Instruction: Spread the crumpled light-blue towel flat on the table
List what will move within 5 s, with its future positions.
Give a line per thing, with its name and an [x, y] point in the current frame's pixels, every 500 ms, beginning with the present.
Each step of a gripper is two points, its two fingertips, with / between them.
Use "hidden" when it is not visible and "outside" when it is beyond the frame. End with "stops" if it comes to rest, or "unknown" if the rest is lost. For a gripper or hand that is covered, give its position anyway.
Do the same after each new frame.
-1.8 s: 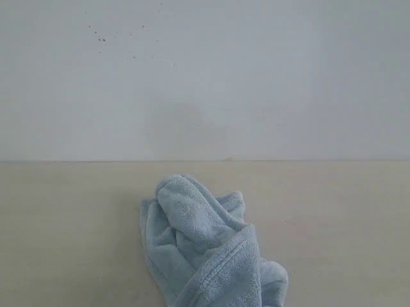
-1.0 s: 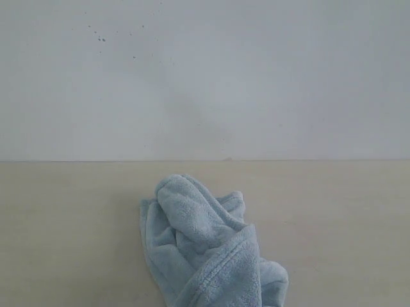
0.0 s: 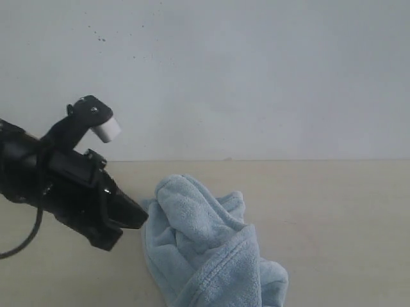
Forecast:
light-blue towel: [208, 251] [208, 251] [208, 251] [227, 254] [215, 249] [215, 250] [215, 251] [214, 251] [211, 253] [196, 260] [174, 270]
robot's left gripper: [141, 219]/[143, 221] [178, 267]/[205, 296] [190, 289]/outside [215, 232]/[216, 233] [206, 175]/[207, 176] [205, 178]/[206, 179] [205, 178]/[206, 179] [204, 178]/[205, 180] [202, 182]/[203, 183] [191, 203]/[191, 205] [99, 291]/[99, 294]
robot's right gripper: outside outside outside outside outside outside outside outside [356, 262]/[356, 262] [292, 212]/[303, 209] [217, 228]/[243, 214]

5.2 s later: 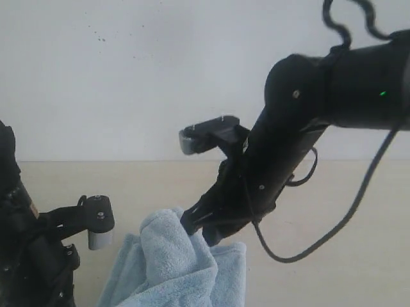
light-blue towel: [176, 271] [174, 272] [176, 268] [185, 243] [223, 236] [268, 265] [267, 266] [268, 266] [265, 266] stops
robot's left gripper: outside [93, 291]/[95, 293] [95, 288]/[96, 291] [87, 241]/[89, 243] [58, 197]/[60, 200] [43, 230]/[72, 271] [108, 201]/[135, 215] [126, 233]/[124, 263] [131, 214]/[131, 242] [131, 190]/[142, 198] [120, 231]/[153, 233]
robot's right gripper: [205, 241]/[231, 227] [183, 234]/[208, 229] [192, 244]/[193, 244] [280, 163]/[281, 163] [352, 135]/[353, 135] outside outside [408, 210]/[409, 210] [384, 214]/[385, 214] [382, 210]/[382, 210] [379, 212]/[380, 212]

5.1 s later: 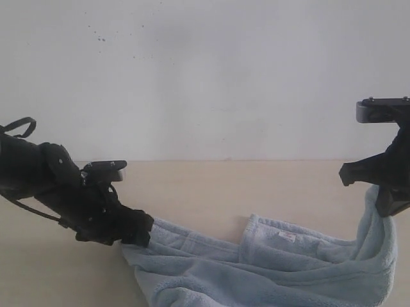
light-blue towel: [263, 266] [263, 266] [253, 262] [224, 224] [207, 180] [199, 131] [201, 132] [221, 248] [229, 258] stops
robot's left gripper: [117, 240]/[150, 242] [124, 241]/[142, 241] [132, 205]/[134, 205] [71, 135]/[74, 135] outside [6, 66]/[9, 66] [41, 112]/[44, 112] [36, 244]/[39, 244] [19, 241]/[63, 250] [30, 214]/[59, 214] [63, 290]/[65, 291]
robot's right gripper: [379, 212]/[380, 212] [377, 211]/[377, 211] [372, 208]/[373, 208] outside outside outside outside outside outside outside outside

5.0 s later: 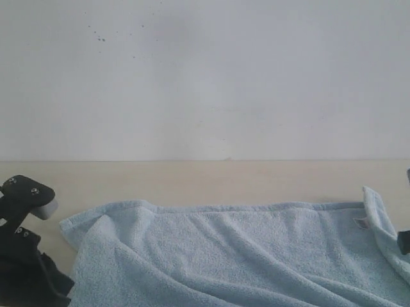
robot's left gripper: [66, 288]/[68, 290] [85, 255]/[88, 255] [87, 253]/[89, 253] [87, 253]/[89, 253] [88, 253]/[90, 253] [93, 253]/[95, 253] [132, 263]/[134, 263] [143, 248]/[145, 249] [140, 275]/[141, 276] [133, 262]/[135, 264] [134, 246]/[135, 246]
robot's right gripper: outside [360, 204]/[380, 207] [370, 233]/[380, 233] outside outside outside outside outside outside outside outside

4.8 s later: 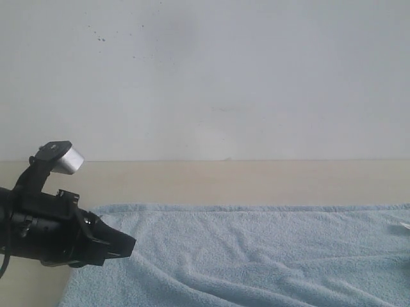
robot's left gripper: [132, 248]/[133, 249] [137, 245]/[138, 246] [137, 245]/[139, 246] [139, 247]/[140, 248] [134, 238]/[136, 239] [80, 218]/[95, 220] [85, 218]/[107, 210] [69, 221]/[94, 215] [92, 217]/[94, 217] [92, 185]/[94, 185] [69, 173]/[98, 172]
robot's right gripper: outside outside outside outside outside [297, 304]/[297, 304] outside outside outside [283, 306]/[283, 306] [280, 306]/[280, 306]

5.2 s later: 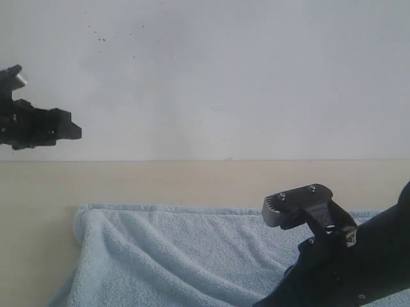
robot's left gripper: [61, 139]/[84, 133] [50, 270]/[52, 270] outside outside outside outside outside [78, 294]/[80, 294] [109, 282]/[111, 283] stops
robot's right gripper: [278, 306]/[278, 306] outside outside outside outside outside [277, 297]/[277, 297] outside [406, 225]/[406, 225] [402, 225]/[402, 225] [406, 221]/[406, 221]

